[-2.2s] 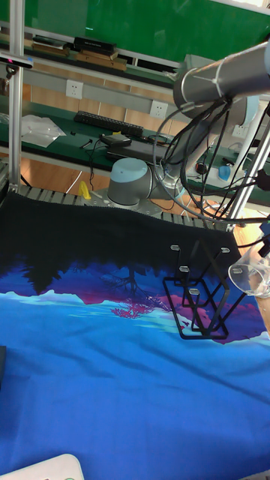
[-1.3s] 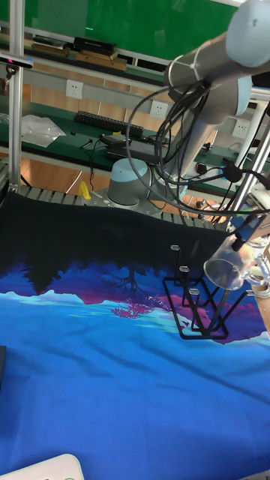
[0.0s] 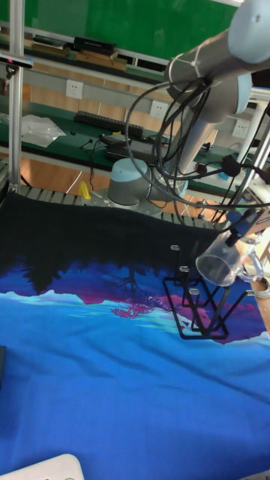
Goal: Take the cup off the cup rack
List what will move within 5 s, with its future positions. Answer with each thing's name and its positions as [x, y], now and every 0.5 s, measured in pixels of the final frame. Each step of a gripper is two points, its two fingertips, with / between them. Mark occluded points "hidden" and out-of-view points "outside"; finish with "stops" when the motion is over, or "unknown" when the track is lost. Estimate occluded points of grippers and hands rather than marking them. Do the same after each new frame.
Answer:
clear glass mug: [226, 259] [229, 258] [232, 258] [234, 259] [235, 259] [221, 260] [192, 265] [169, 270] [166, 270] [168, 269] [160, 271]
robot gripper: [229, 245]/[253, 240] [232, 244]/[256, 240] [236, 244]/[260, 239] [237, 245]/[261, 240] [237, 245]/[261, 241] [224, 246]/[248, 242] [195, 250]/[220, 245] [171, 257]/[197, 251] [166, 257]/[194, 251] [165, 255]/[197, 248] [156, 257]/[189, 250]

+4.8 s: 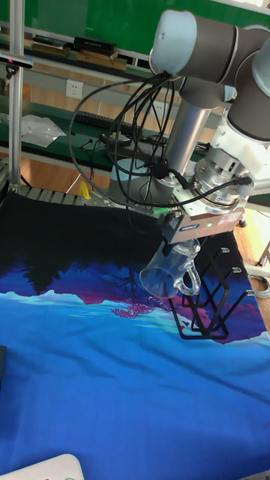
clear glass mug: [169, 268] [147, 275] [124, 282] [102, 289] [117, 288] [132, 286] [138, 287] [121, 296] [105, 305] [90, 318] [75, 334]
robot gripper: [165, 254]/[198, 247] [143, 262]/[175, 253] [121, 269]/[152, 259] [98, 276]/[129, 265] [112, 273]/[144, 265] [126, 271]/[160, 265] [130, 271]/[166, 267] [112, 281]/[151, 273] [93, 291]/[135, 280] [78, 304]/[120, 293] [64, 320]/[107, 309]

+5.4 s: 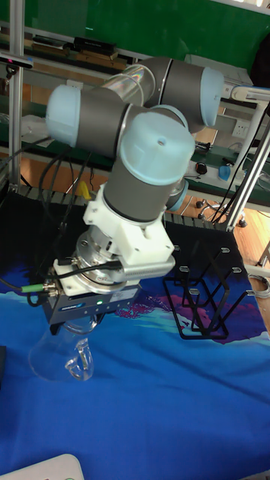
clear glass mug: [63, 348] [62, 346] [51, 344] [49, 341] [50, 338] [50, 334] [51, 329] [51, 324] [47, 321] [42, 319] [37, 316]
robot gripper: [54, 333]/[97, 322] [53, 332]/[96, 321] [42, 330]/[86, 320] [40, 328]/[83, 317] [41, 324]/[83, 314] [41, 321]/[84, 311] [42, 315]/[84, 307] [43, 310]/[84, 304] [38, 307]/[80, 301] [34, 305]/[75, 299] [29, 303]/[70, 297]

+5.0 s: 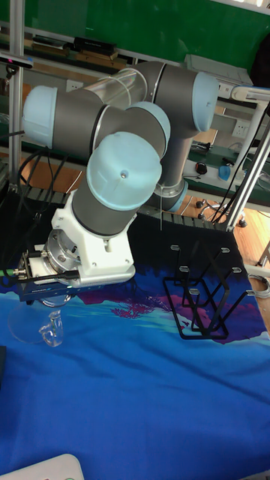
clear glass mug: [37, 316] [38, 320] [40, 324] stops
robot gripper: [29, 303]/[70, 297] [29, 299]/[73, 293] [29, 293]/[76, 288] [33, 292]/[82, 286] [45, 296]/[93, 291] [46, 300]/[93, 295] [39, 308]/[84, 303] [35, 318]/[76, 314] [33, 342]/[64, 339] [32, 355]/[60, 353] [33, 360]/[61, 360]

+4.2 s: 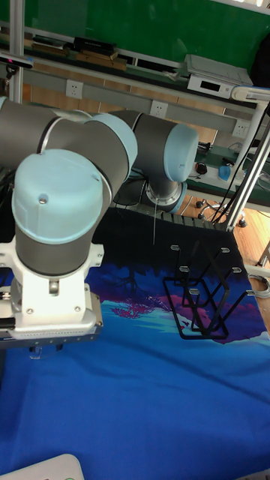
robot gripper: [32, 351]/[59, 349] [33, 357]/[61, 356] [33, 362]/[62, 363] [34, 356]/[52, 356] [31, 368]/[49, 369] [28, 381]/[46, 382] [25, 377]/[46, 378] [21, 370]/[46, 369] [18, 364]/[46, 363] [19, 359]/[47, 359] [20, 355]/[48, 354]

